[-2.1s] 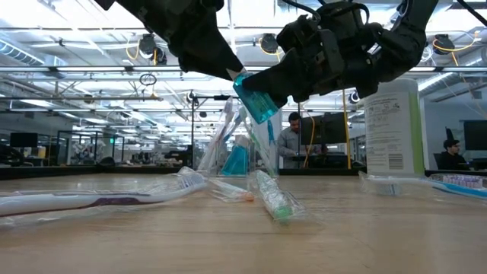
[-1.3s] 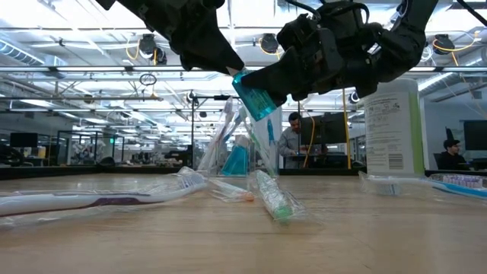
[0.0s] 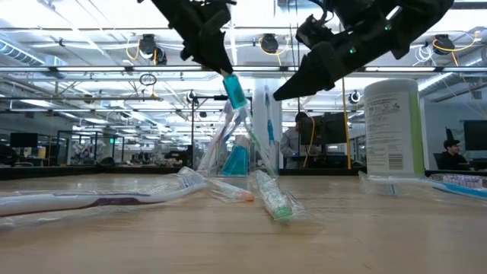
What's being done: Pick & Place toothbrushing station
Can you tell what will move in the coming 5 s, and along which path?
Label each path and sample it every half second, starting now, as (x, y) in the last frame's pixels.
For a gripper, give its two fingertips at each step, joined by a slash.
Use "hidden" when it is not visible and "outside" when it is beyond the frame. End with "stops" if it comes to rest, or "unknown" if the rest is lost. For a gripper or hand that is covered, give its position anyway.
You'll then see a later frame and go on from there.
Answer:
small blue mouthwash bottle: (234, 88) (225, 116) (226, 132) (223, 133) (228, 155) stops
robot's left gripper: (226, 74)/(230, 73) (224, 104)/(228, 102) (222, 117)/(226, 116) (220, 120)/(223, 118) (219, 121)/(224, 118) (221, 109)/(228, 104) (224, 114)/(227, 118) (228, 124)/(230, 133) stops

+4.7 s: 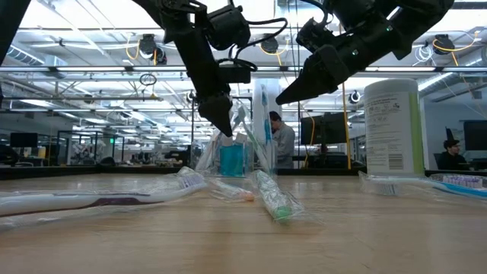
robot's left gripper: (229, 126)/(230, 134) (229, 126)/(231, 134) (228, 131)/(231, 138) (224, 129)/(226, 138) (224, 126)/(229, 134) (230, 111)/(235, 120) (249, 116)/(259, 119) (241, 121)/(251, 127) (239, 131)/(250, 136) (231, 129)/(242, 135) (217, 93)/(227, 94)

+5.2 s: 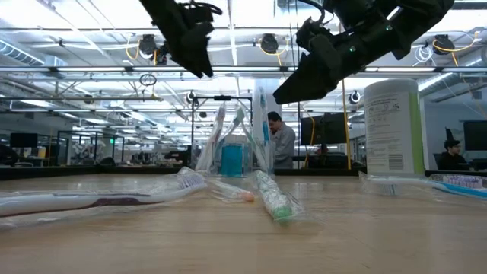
wrapped purple-bristled toothbrush: (466, 182) (466, 182) (466, 182) (466, 182) (466, 182) (467, 182) (453, 174) (373, 105) (272, 60) (259, 107) (259, 125)
robot's left gripper: (203, 77)/(212, 76) (187, 100)/(196, 96) (192, 96)/(199, 91) (184, 103)/(191, 99) (186, 102)/(193, 97) (185, 102)/(193, 98) (175, 91)/(182, 85) (149, 52)/(156, 45) (160, 64)/(166, 60) stops
robot's right gripper: (275, 95)/(278, 100) (276, 85)/(278, 95) (282, 78)/(281, 89) (337, 60)/(329, 88) outside outside outside (333, 88)/(333, 88) (275, 24)/(275, 24) (261, 85)/(261, 85) (262, 118)/(262, 118)

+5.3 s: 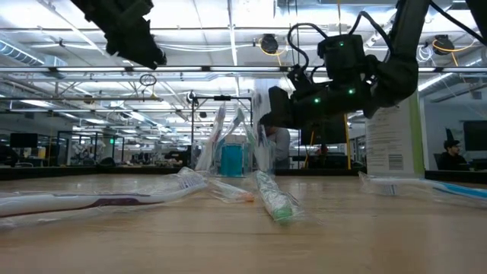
wrapped purple and white toothbrush: (95, 199) (95, 199) (95, 199) (95, 199) (95, 199) (95, 199) (93, 198) (92, 197) (92, 168) (127, 88) (184, 46)
robot's left gripper: (157, 68)/(164, 63) (160, 73)/(166, 66) (168, 86)/(176, 75) (194, 78)/(200, 58) (170, 116)/(177, 86) (149, 170)/(148, 141) (133, 207)/(125, 202) (143, 203)/(137, 208) (148, 200)/(147, 201) (192, 49)/(193, 47) (217, 16)/(219, 15)
robot's right gripper: (263, 122)/(263, 122) (272, 108)/(277, 109) (285, 82)/(290, 85) (286, 61)/(287, 69) (290, 59)/(290, 68) (289, 72)/(290, 80) (290, 90)/(291, 97) (289, 86)/(289, 93) stops

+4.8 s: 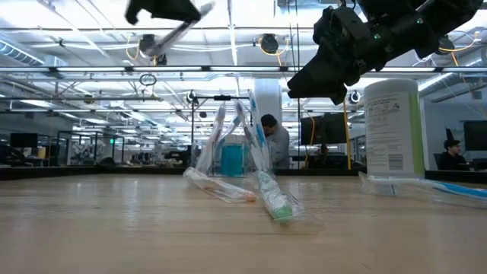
wrapped purple and white toothbrush: (177, 33) (193, 65) (210, 93) (211, 126) (210, 134) (209, 136) (208, 137) (204, 140) stops
wrapped green toothbrush: (274, 197) (274, 197) (274, 197) (274, 197) (274, 197) (274, 197) (274, 197) (274, 197) (274, 197) (274, 197) (292, 199)
robot's left gripper: (199, 18)/(199, 17) (206, 47)/(207, 47) (220, 69)/(221, 69) (220, 110)/(221, 110) (223, 128)/(225, 128) (223, 133)/(226, 132) (214, 132)/(220, 131) (211, 133)/(222, 131) (198, 97)/(208, 91) (184, 44)/(193, 33) (185, 59)/(192, 50)
robot's right gripper: (289, 86)/(290, 94) (289, 86)/(290, 93) (286, 79)/(287, 88) (286, 80)/(287, 89) (287, 82)/(288, 90) (288, 84)/(290, 93) (283, 97)/(286, 105) (264, 91)/(267, 105) (225, 114)/(234, 124) (204, 171)/(218, 176) (201, 197)/(212, 194)

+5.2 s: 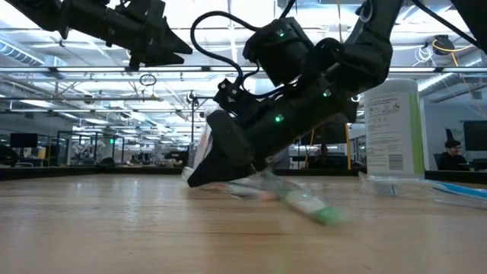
wrapped orange toothbrush: (230, 187) (231, 180) (240, 76) (250, 94) (258, 113) (257, 132) (260, 137) (263, 137) (267, 138) stops
wrapped green toothbrush: (299, 199) (344, 188) stops
wrapped blue and white toothbrush: (432, 186) (432, 186) (432, 186) (432, 186) (432, 186) (432, 186) (432, 186) (432, 186) (432, 186) (428, 187) (421, 187)
robot's right gripper: (205, 197)/(212, 195) (200, 175)/(202, 175) (221, 61)/(221, 61) (255, 51)/(255, 51) (251, 89)/(251, 89) (254, 110)/(254, 110) (259, 118)/(261, 118) (259, 104)/(269, 102) (287, 116)/(298, 125) (338, 154)/(349, 167) (345, 174)/(360, 182)

